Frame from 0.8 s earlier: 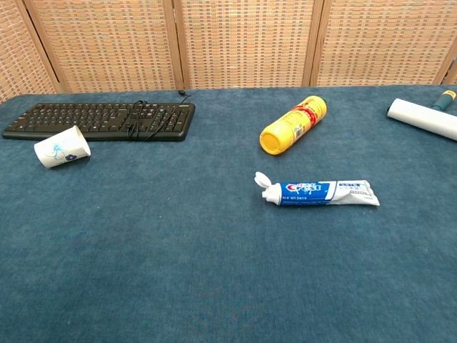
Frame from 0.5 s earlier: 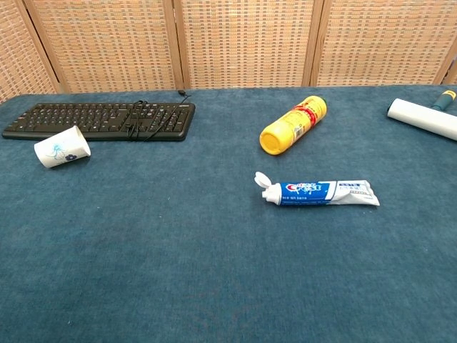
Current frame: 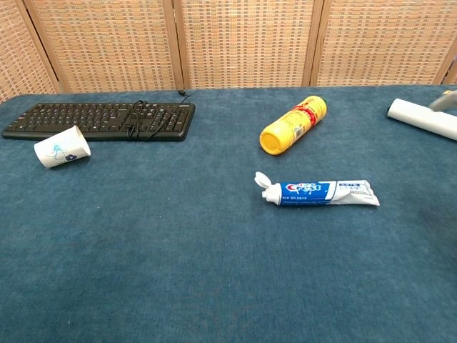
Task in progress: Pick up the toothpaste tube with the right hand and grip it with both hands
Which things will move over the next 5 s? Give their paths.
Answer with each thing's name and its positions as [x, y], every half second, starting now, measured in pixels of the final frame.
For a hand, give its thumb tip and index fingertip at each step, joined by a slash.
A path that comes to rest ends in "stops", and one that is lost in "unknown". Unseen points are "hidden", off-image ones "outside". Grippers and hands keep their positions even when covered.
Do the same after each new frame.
blue and white toothpaste tube: [320, 193] [320, 193] [320, 193] [321, 196] [316, 192] [301, 172] [266, 146] [226, 141] [213, 137] [207, 135] [205, 127]
left robot hand: outside outside outside outside outside outside outside [61, 0]/[116, 0] [139, 0]/[177, 10] [171, 1]/[198, 24] [175, 8]/[198, 36]
right robot hand: [456, 143]/[432, 109] [381, 181]/[348, 145] [358, 204]/[321, 174] [350, 205]/[324, 184] [343, 201]/[324, 182] [331, 182]/[311, 161] [296, 155]/[276, 136] [255, 150]/[238, 131] [241, 146]/[226, 127] [235, 145]/[220, 125] [234, 137]/[219, 117]

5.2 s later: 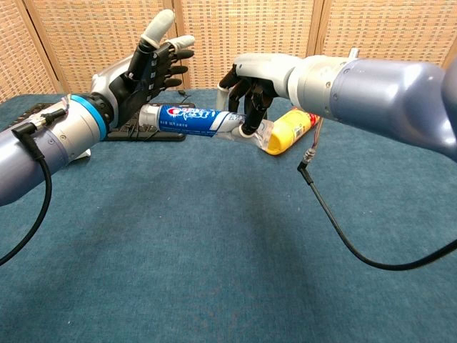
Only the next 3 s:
blue and white toothpaste tube: [206, 122] [205, 112] [214, 114] [224, 115] [227, 115] [256, 115] [289, 153]
left robot hand: [169, 13]/[193, 39] [144, 16]/[178, 46] [149, 9]/[187, 44] [161, 10]/[195, 46] [167, 12]/[198, 47] [84, 3]/[137, 17] [13, 0]/[45, 11]
right robot hand: [235, 133]/[220, 112] [236, 122]/[221, 101] [241, 124]/[224, 101] [246, 124]/[228, 102] [247, 124]/[229, 102] [277, 122]/[257, 101] [307, 160]/[288, 141]

